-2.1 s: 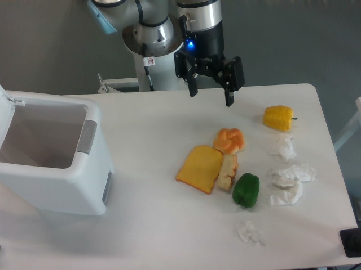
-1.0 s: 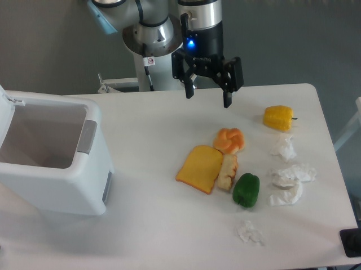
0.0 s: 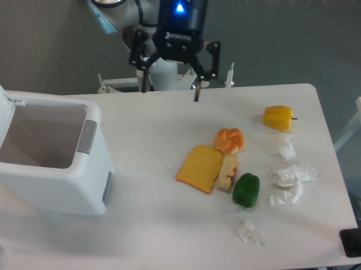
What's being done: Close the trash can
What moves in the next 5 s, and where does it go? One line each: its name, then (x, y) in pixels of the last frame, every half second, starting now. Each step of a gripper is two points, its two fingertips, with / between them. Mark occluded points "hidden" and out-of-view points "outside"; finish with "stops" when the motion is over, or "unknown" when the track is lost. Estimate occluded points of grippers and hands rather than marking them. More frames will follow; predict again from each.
gripper: (197, 99)/(149, 91) (134, 101)/(84, 84) (88, 93)/(35, 67) (41, 84)/outside outside outside outside outside outside outside outside

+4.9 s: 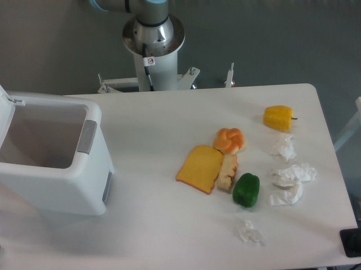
white trash can lid: (3, 113) (3, 112) (3, 111) (4, 106) (7, 98) (15, 107) (23, 119) (29, 126) (32, 128) stops
gripper: outside outside outside outside outside (1, 107)/outside (29, 117)/outside (46, 123)/(7, 102) (56, 126)/(16, 106) (59, 127)/(19, 107) (60, 128)/(20, 108)

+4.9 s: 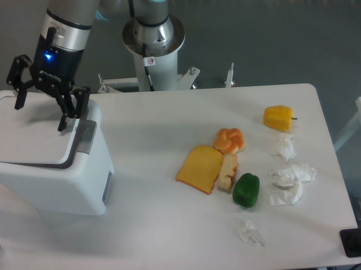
gripper: (60, 128)/(20, 108) (60, 130)/(21, 110) (63, 133)/(23, 114) (65, 135)/(25, 116) (65, 135)/(26, 116) (66, 136)/(27, 117) (69, 136)/(29, 118) (70, 131)/(28, 114) (80, 128)/(35, 111) (156, 123)/(109, 111) (231, 112)/(185, 106)

